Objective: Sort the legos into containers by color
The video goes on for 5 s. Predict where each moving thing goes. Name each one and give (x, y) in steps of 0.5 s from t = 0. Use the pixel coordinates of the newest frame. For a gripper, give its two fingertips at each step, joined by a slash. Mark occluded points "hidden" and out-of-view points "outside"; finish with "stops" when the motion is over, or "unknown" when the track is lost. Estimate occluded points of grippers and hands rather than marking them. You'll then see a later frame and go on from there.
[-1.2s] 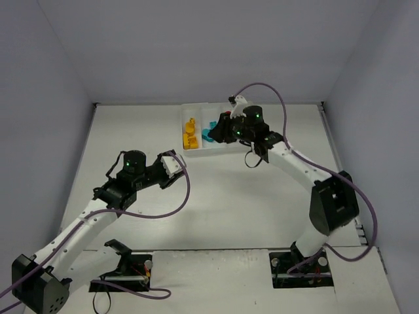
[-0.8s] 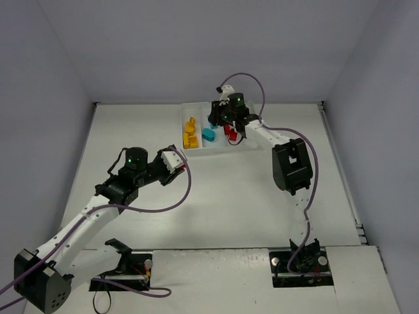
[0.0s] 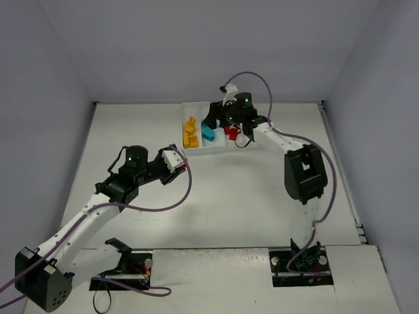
small red lego brick: (183, 167) (184, 163) (185, 164) hidden hidden (216, 140) (232, 126) stops
robot's left gripper: (180, 163)/(183, 167) (181, 161)/(184, 166) (182, 161)/(185, 166) (182, 161)/(185, 167) (182, 161)/(185, 167) (173, 151)/(186, 165) (162, 148)/(179, 157) (156, 147)/(174, 154) (155, 148)/(172, 154) (129, 145)/(150, 144) (79, 170)/(105, 163)
robot's right gripper: (205, 123)/(215, 119) (195, 145)/(203, 139) (186, 161)/(192, 155) (180, 166)/(185, 161) (181, 165)/(184, 163) (226, 138)/(231, 137) (232, 126)/(236, 125) (230, 121)/(235, 120) (235, 116)/(247, 115) (280, 115)/(308, 115) (301, 152)/(328, 155)

